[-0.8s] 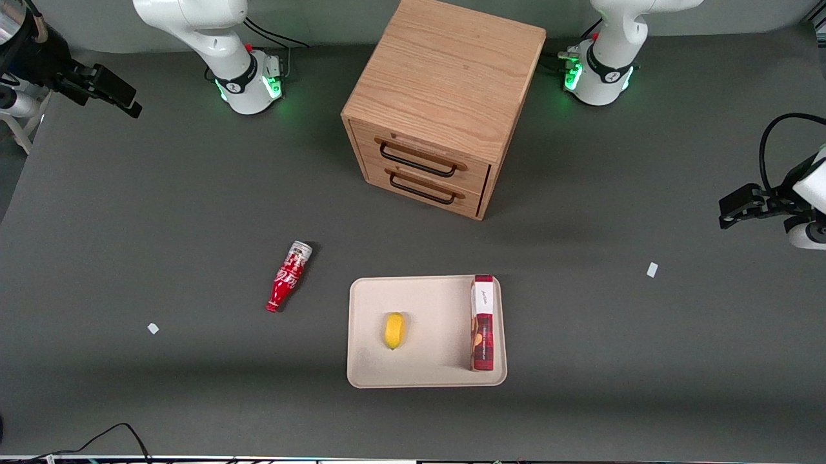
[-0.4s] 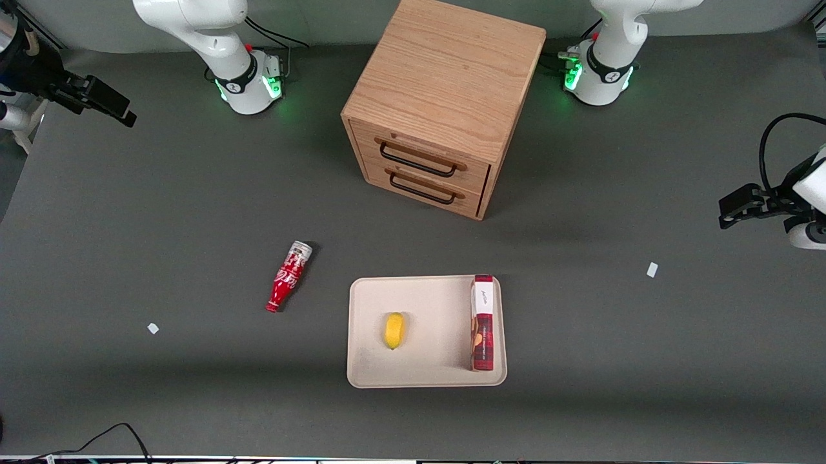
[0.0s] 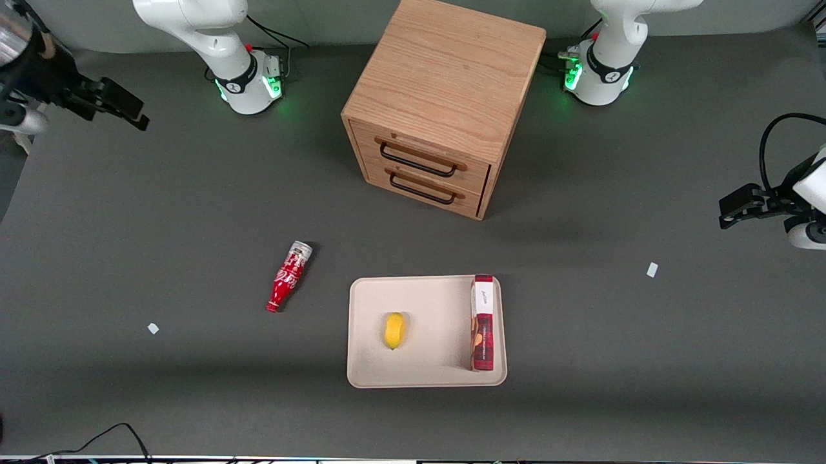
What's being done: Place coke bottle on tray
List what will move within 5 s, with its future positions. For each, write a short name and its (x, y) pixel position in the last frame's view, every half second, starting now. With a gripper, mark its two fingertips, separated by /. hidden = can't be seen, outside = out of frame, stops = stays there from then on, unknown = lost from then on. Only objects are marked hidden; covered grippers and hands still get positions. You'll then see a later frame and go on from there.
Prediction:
red coke bottle: (289, 275) (289, 275) (289, 275) (289, 275) (302, 284) (321, 298) (339, 312) (357, 320) (368, 324) (374, 327) (377, 327)
gripper: (96, 117)/(144, 125) (210, 220)/(249, 237) (275, 265)/(304, 283) (282, 265)/(303, 277) (279, 270)/(296, 279) (230, 266)/(252, 275) (317, 297)/(339, 300) (361, 315)/(378, 319) (360, 315)/(379, 320) (347, 316)/(378, 323) (274, 289)/(313, 298)

